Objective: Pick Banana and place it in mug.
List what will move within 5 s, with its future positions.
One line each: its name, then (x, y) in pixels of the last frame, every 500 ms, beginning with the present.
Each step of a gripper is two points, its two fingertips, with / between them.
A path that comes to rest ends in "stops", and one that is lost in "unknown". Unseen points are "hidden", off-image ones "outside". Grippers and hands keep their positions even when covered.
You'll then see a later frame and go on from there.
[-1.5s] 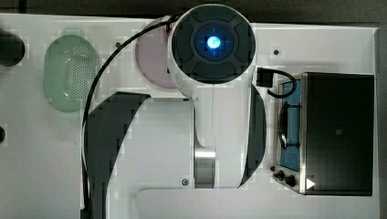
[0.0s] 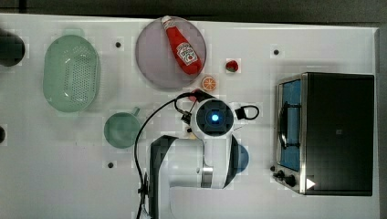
gripper: (217, 135)/(193, 123) (215, 130)/(191, 121) (206, 137)/(188, 131) (202, 131)/(192, 127) (212, 128)/(199, 123) (154, 123)/(135, 116) (102, 156)/(89, 149) (128, 146)/(117, 138) (132, 145)/(110, 127) (136, 137)/(111, 114) (186, 137)/(161, 103)

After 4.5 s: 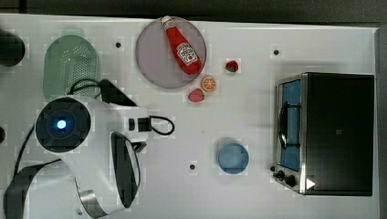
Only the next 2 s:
gripper: (136, 139)/(111, 116) (182, 136)/(157, 102) (242, 156)/(220, 118) (231, 155)/(207, 118) (230, 152)/(205, 114)

